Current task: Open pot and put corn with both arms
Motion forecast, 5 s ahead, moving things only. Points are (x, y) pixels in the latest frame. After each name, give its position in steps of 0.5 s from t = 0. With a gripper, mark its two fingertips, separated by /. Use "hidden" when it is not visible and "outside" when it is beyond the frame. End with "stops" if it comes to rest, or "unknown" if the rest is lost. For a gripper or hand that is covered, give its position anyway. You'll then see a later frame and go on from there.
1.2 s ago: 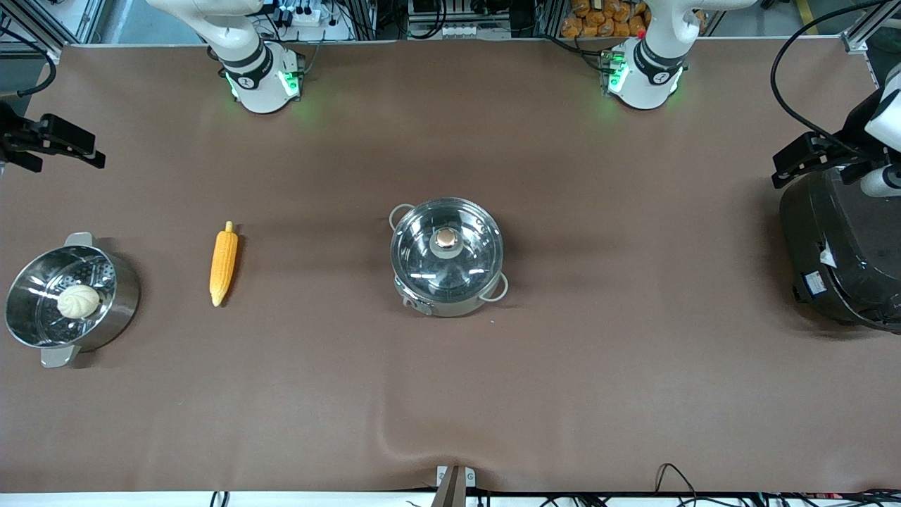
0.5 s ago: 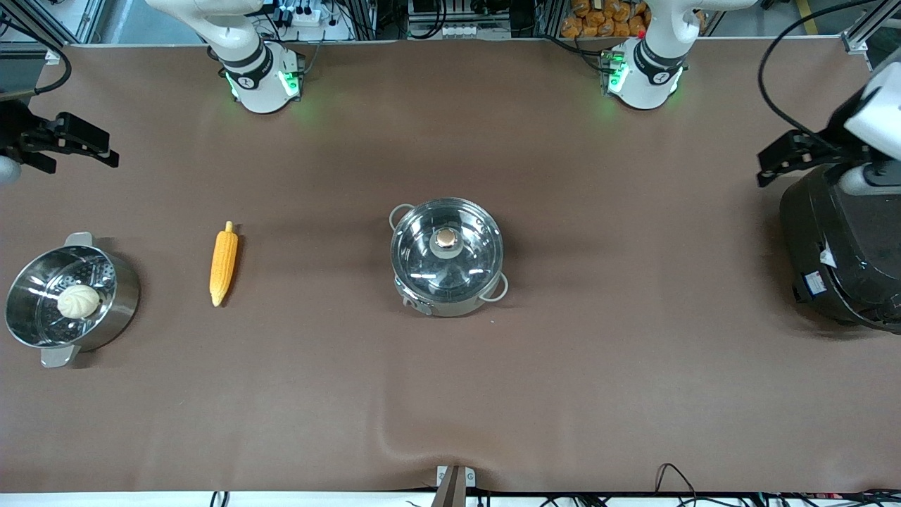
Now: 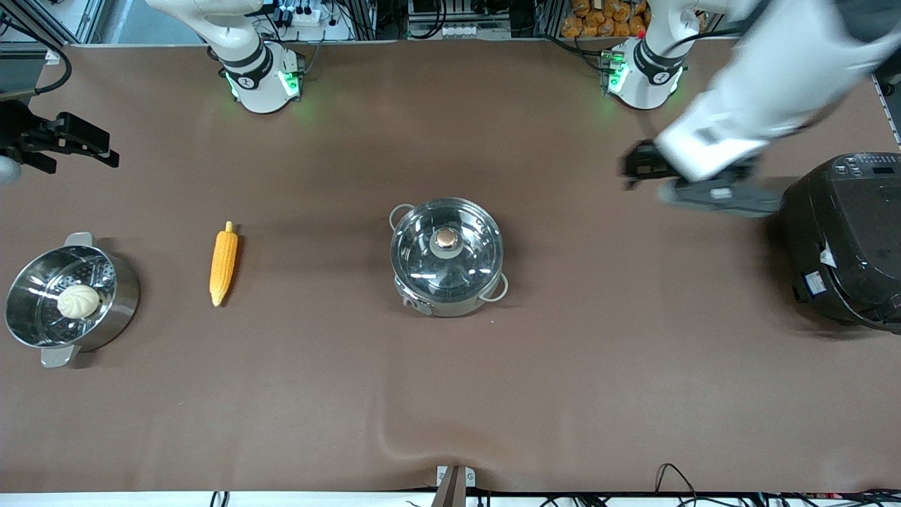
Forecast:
yellow corn cob: (224, 263) (224, 263) (224, 263) (224, 263) (224, 263) (224, 263) (222, 264) (211, 265) (198, 264) (206, 261) (249, 261)
glass pot lid with knob: (446, 248) (446, 248) (446, 248) (446, 248) (446, 248) (446, 248) (446, 248) (446, 248) (446, 248) (455, 246) (494, 241)
robot's left gripper: (630, 186)/(686, 194) (488, 207)/(537, 201) (433, 224)/(474, 207) (430, 229)/(467, 214) (430, 239)/(465, 226) (432, 243)/(464, 230) (432, 246)/(462, 234) (433, 247)/(462, 236) (435, 247)/(456, 239) (435, 247)/(456, 239) (494, 221)/(521, 214)
robot's right gripper: (59, 168)/(116, 162) (59, 168)/(116, 162) (98, 218)/(149, 213) (156, 251)/(198, 248) (187, 265)/(225, 259) (196, 266)/(231, 262) (213, 262)/(236, 259) (206, 261)/(220, 259) (201, 263)/(215, 260) (197, 257)/(212, 254) (245, 255)/(261, 251)

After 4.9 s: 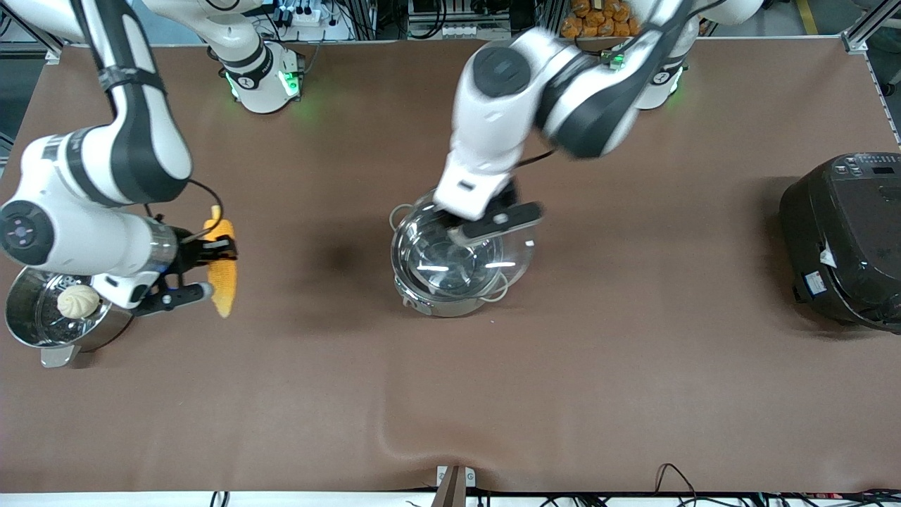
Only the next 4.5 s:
yellow corn cob: (221, 262) (315, 257) (409, 252) (446, 249) stops
glass pot lid with knob: (472, 241) (548, 241) (625, 241) (651, 255) (652, 273) stops
robot's left gripper: (458, 232)/(482, 225) (584, 210)/(612, 206) (652, 229)/(678, 230) (646, 249)/(666, 251) (655, 268)/(676, 271) (644, 262)/(687, 269) (700, 226)/(758, 236) (772, 208)/(833, 211) (795, 194)/(859, 192) (784, 194)/(846, 187)
robot's right gripper: (220, 259)/(235, 255) (355, 226)/(371, 222) (433, 240)/(448, 237) (431, 247)/(464, 242) (366, 256)/(412, 254) (274, 255)/(324, 255) (135, 216)/(188, 221) (47, 184)/(102, 192) (22, 181)/(79, 188) (25, 178)/(81, 187)

